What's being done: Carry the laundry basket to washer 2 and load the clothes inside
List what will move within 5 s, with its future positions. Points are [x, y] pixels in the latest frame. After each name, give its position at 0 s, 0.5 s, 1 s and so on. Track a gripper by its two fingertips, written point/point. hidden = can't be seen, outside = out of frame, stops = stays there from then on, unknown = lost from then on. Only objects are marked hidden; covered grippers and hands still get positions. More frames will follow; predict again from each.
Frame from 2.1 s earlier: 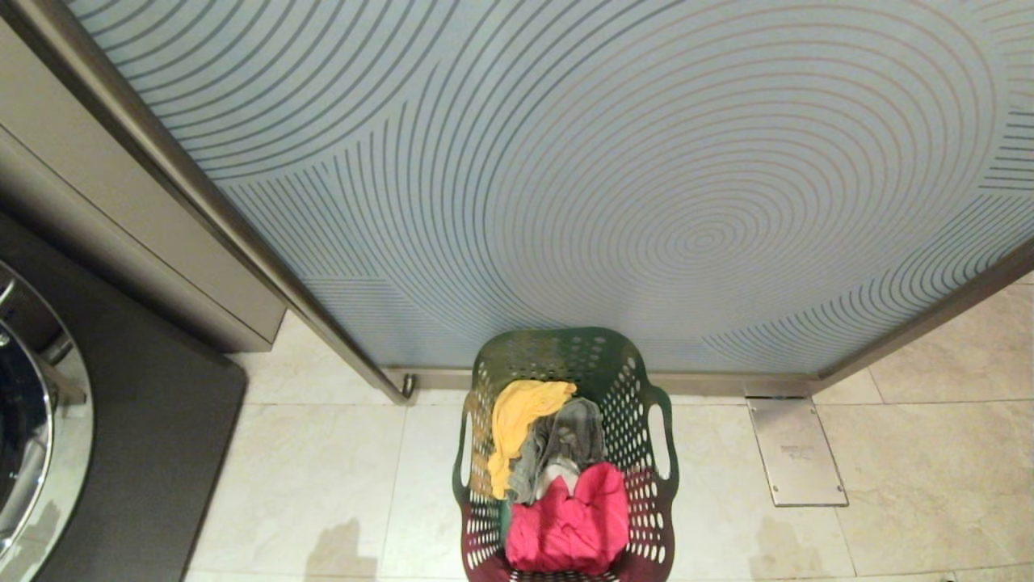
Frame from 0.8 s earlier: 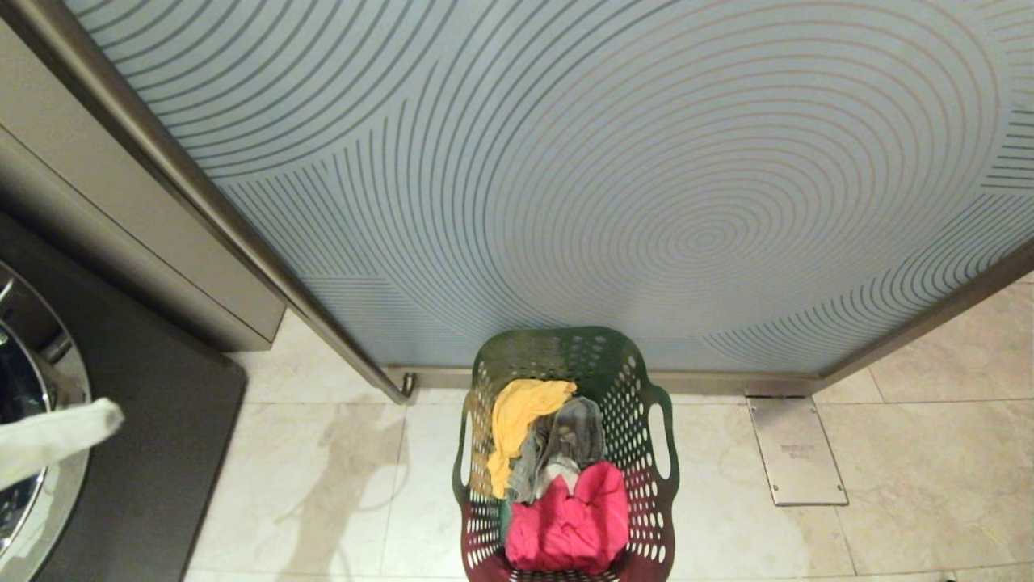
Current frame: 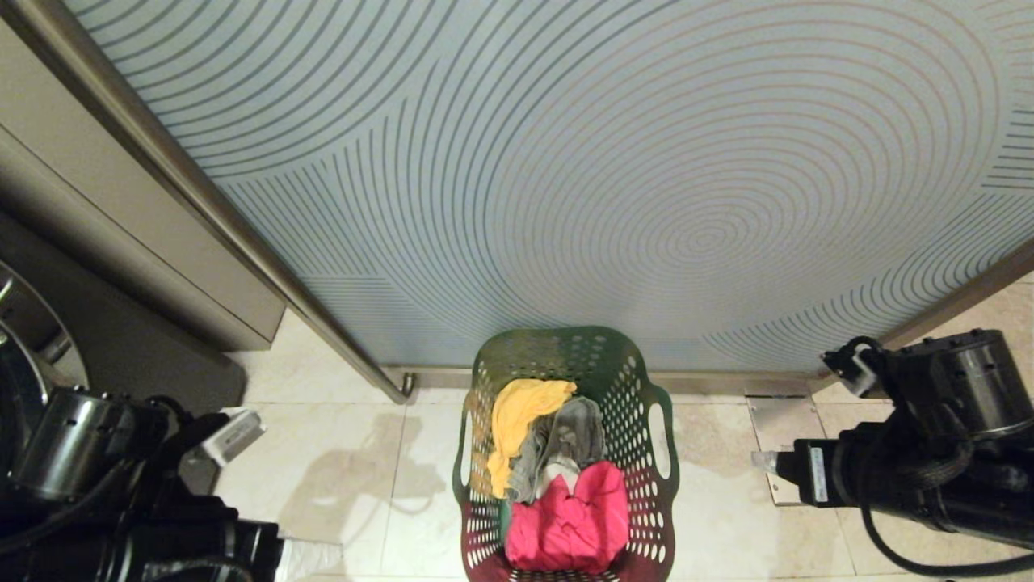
robot's left gripper: [285, 536]/[341, 546] [335, 495]/[404, 502] [369, 495]/[443, 500] [423, 503]/[496, 504] [441, 506]/[511, 509] [461, 485]/[530, 488] [451, 463]/[521, 468] [455, 460]/[522, 464] [451, 449]/[515, 452] [443, 435]/[508, 437] [436, 433]/[502, 436]
robot's right gripper: [755, 452]/[808, 452] [712, 447]/[780, 447] [684, 412]/[753, 416] [653, 405]/[719, 409] [622, 413]/[687, 416] [611, 426]/[676, 430] [611, 436]/[677, 439] [610, 430]/[675, 434] [605, 425]/[668, 430] [598, 420]/[660, 424] [597, 421]/[658, 426]

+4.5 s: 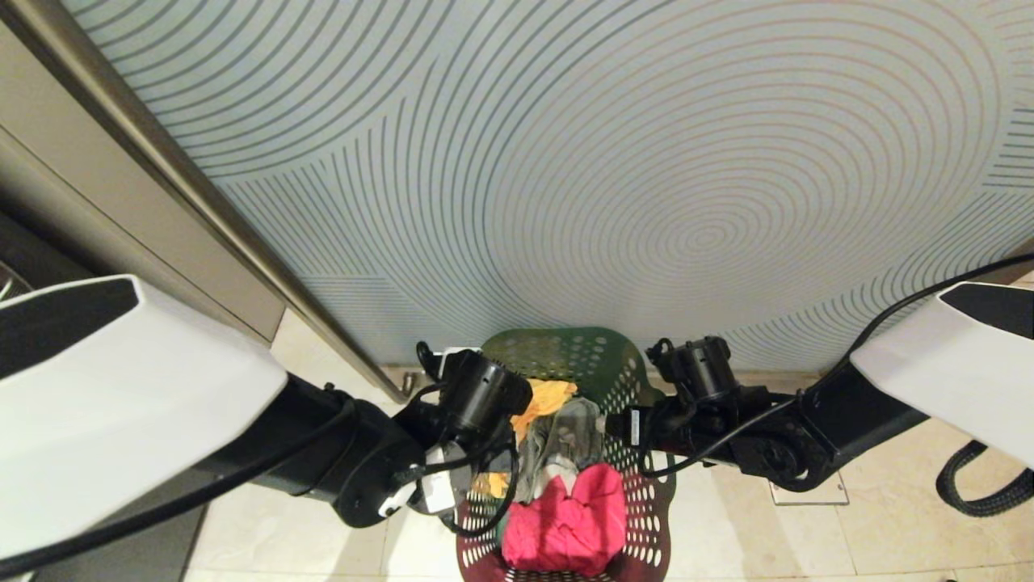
robot's left gripper: [442, 434]/[508, 437] [436, 433]/[501, 436] [441, 435]/[504, 438] [438, 442]/[500, 444] [439, 446]/[501, 449] [445, 446]/[506, 447] [451, 462]/[510, 453] [467, 464]/[525, 450] [478, 467]/[535, 451] stops
robot's right gripper: [598, 420]/[660, 424] [596, 421]/[658, 426] [585, 404]/[643, 410] [576, 401]/[636, 409] [574, 411]/[636, 420] [569, 415]/[629, 423] [569, 425]/[629, 432] stops

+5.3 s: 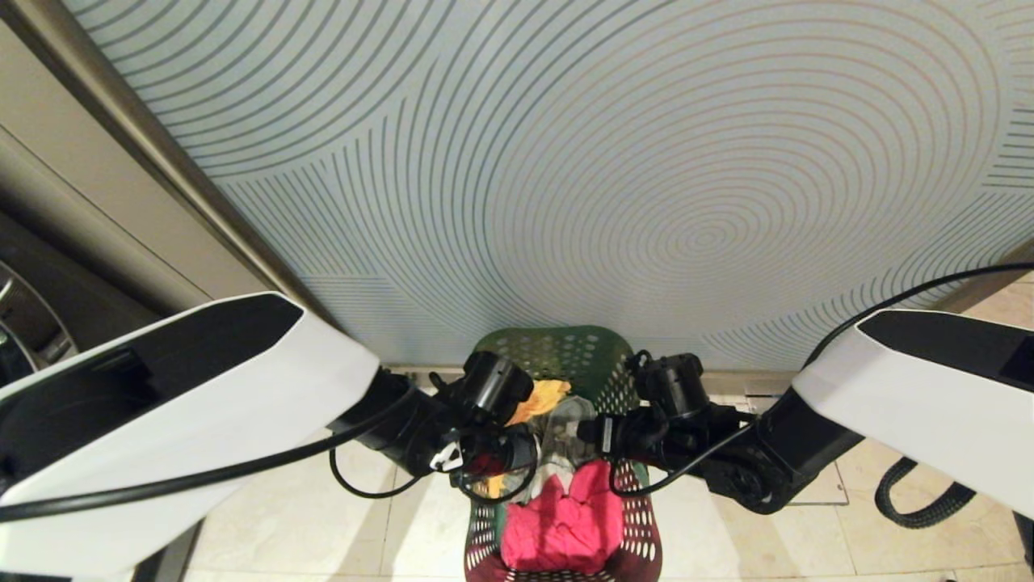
green perforated laundry basket: [561, 459] [563, 459] [574, 459] [578, 459] [565, 462] [573, 465] [582, 456] [583, 454] [582, 454] [582, 457] [583, 468]
robot's left gripper: [483, 472]/[539, 456] [495, 474]/[528, 465] [509, 468]/[519, 465] [508, 473]/[518, 470] [511, 475]/[521, 473] [515, 480]/[525, 477] [518, 467]/[529, 464] stops
robot's right gripper: [568, 424]/[626, 431] [569, 424]/[626, 431] [573, 424]/[630, 432] [586, 422]/[628, 428] [605, 430]/[613, 431] [614, 432]/[622, 433] [626, 418]/[635, 419] stops

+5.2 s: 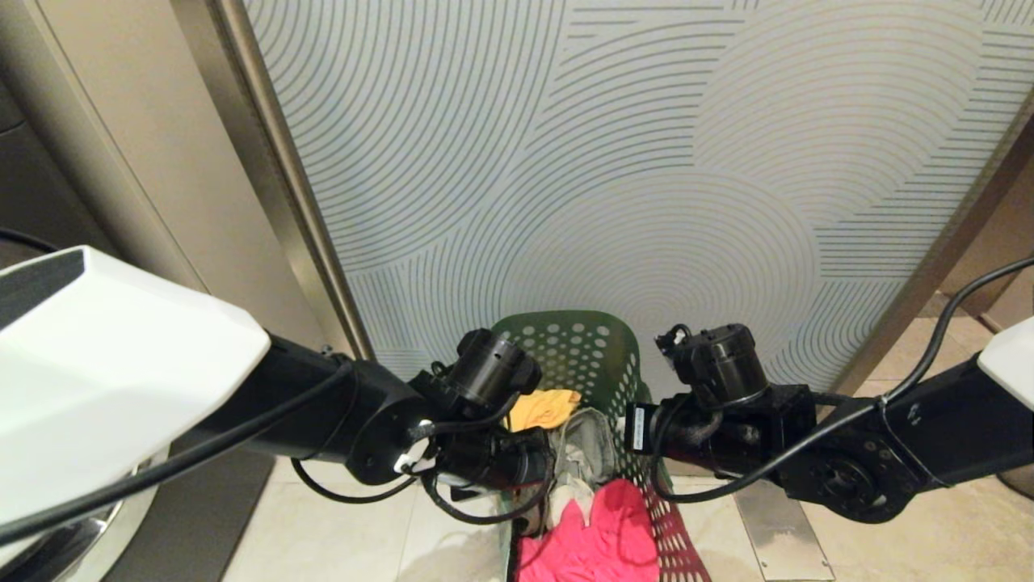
green perforated laundry basket: [583, 474] [586, 491] [588, 509] [588, 510] [588, 509] [588, 508] [586, 511] stops
robot's left gripper: [530, 478]/[541, 475] [539, 495]/[551, 492] [543, 497]/[550, 495] [550, 503]/[557, 502] [548, 509]/[555, 507] stops

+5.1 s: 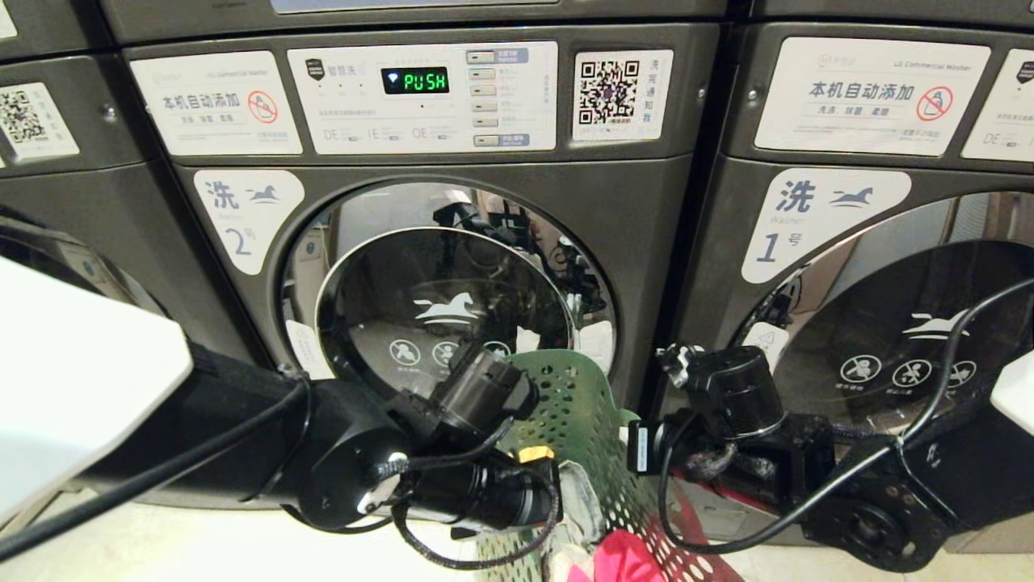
green perforated laundry basket: [586, 519] [587, 522] [592, 522] [618, 513] [642, 515] [661, 524] [669, 524] [680, 510] [688, 498] stops
robot's left gripper: [548, 514]/[555, 512] [549, 513]/[556, 512] [551, 516]/[558, 515] [577, 489]/[583, 488] [608, 474]/[614, 474] [627, 492]/[633, 492] [647, 490]/[653, 491] [656, 488]/[662, 489] [667, 491]/[673, 491] [678, 506]/[684, 507] [673, 509]/[680, 510]
robot's right gripper: [621, 429]/[627, 429] [625, 433]/[630, 433] [627, 434]/[632, 434] [658, 421]/[663, 421] [685, 426]/[690, 426] [707, 434]/[712, 435] [711, 435]/[716, 436] [718, 423]/[723, 424] [735, 423]/[740, 423] [745, 432]/[750, 433] [748, 443]/[753, 444]

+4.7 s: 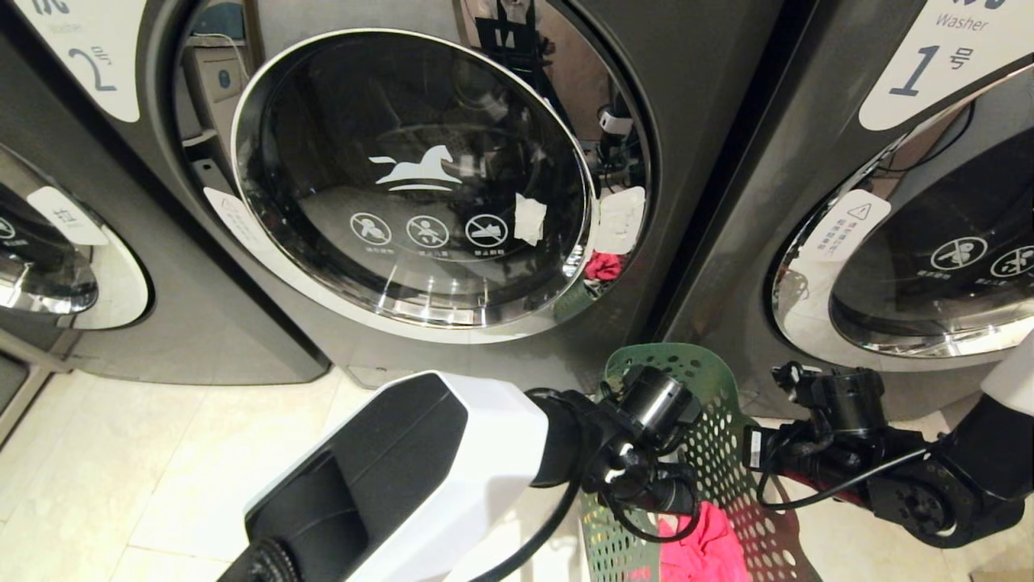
green perforated laundry basket: [688, 495] [680, 496] [679, 496] [681, 502] [688, 504] [710, 502] [738, 494] [753, 494] stops
robot's left gripper: [675, 507]/[682, 507] [664, 507]/[670, 508] [665, 510]/[672, 511] [640, 514]/[684, 523] [582, 510]/[646, 525] [577, 502]/[644, 517] [583, 502]/[651, 518] [585, 498]/[655, 514] [583, 499]/[654, 513] [569, 487]/[634, 496] [538, 472]/[541, 472]
robot's right gripper: [747, 437]/[752, 438] [747, 450]/[752, 450] [743, 445]/[748, 446] [744, 449]/[749, 450] [763, 449]/[768, 450] [802, 450]/[807, 451] [828, 444]/[833, 444] [848, 456]/[853, 456] [827, 457]/[870, 458] [810, 437]/[871, 436] [828, 449]/[859, 445]

